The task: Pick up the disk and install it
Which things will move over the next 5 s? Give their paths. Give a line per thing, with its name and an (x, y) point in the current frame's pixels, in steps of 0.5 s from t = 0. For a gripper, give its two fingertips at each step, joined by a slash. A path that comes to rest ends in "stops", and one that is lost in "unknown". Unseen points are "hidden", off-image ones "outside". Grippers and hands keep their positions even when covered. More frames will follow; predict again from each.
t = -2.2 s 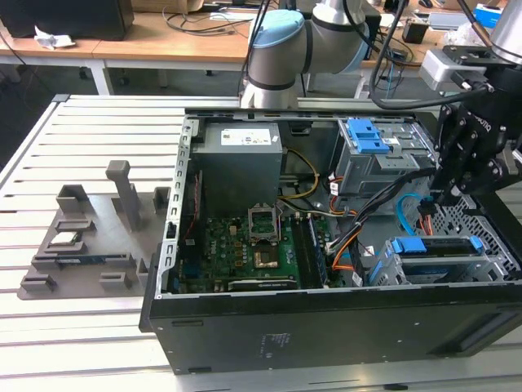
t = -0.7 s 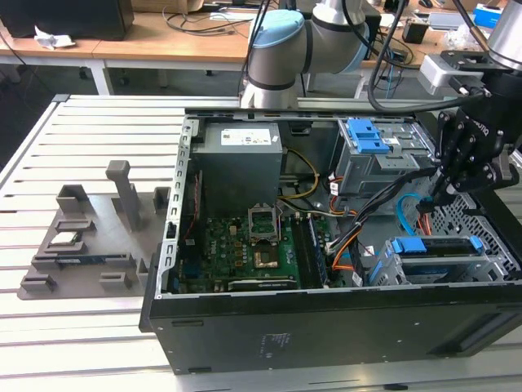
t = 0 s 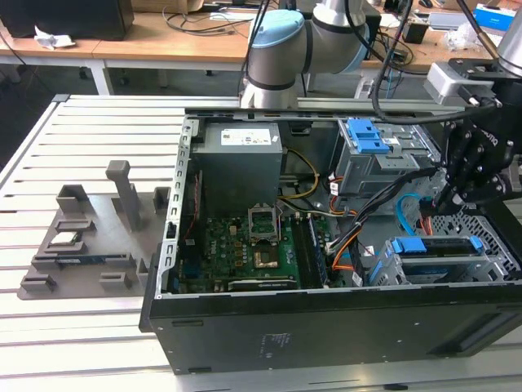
power cable with black connector: (427, 218) (438, 223) (444, 226) (445, 228) stops
black two-finger gripper: (434, 208)/(437, 213) (443, 221)/(446, 226) (448, 230)/(451, 236) (448, 234)/(452, 240) (447, 236)/(450, 242) (447, 237)/(450, 243) (447, 237)/(451, 243) (446, 236)/(452, 244) (449, 231)/(456, 242) (452, 225)/(460, 237) (457, 215)/(465, 224)

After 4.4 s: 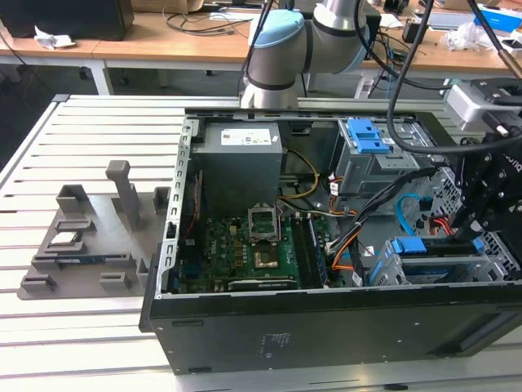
black two-finger gripper: (451, 227)/(459, 239) (456, 217)/(464, 227) (462, 207)/(468, 214) (464, 207)/(470, 214) (463, 200)/(473, 214) (462, 194)/(475, 215) (453, 188)/(467, 210) (435, 190)/(447, 211) (411, 194)/(423, 215) (411, 198)/(421, 216) (414, 207)/(419, 214)

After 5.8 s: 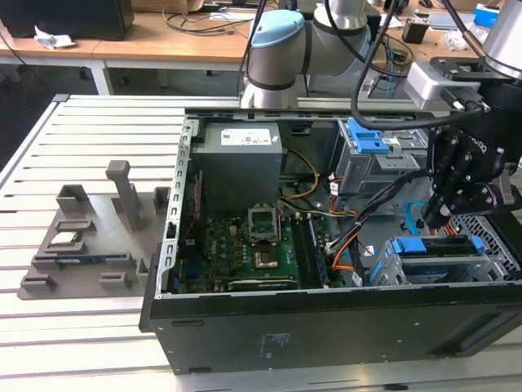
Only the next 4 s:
black two-finger gripper: (423, 220)/(428, 228) (427, 228)/(432, 236) (429, 231)/(435, 239) (430, 228)/(436, 238) (430, 224)/(437, 236) (430, 221)/(439, 234) (431, 218)/(440, 232) (438, 205)/(444, 215) (442, 198)/(447, 205)

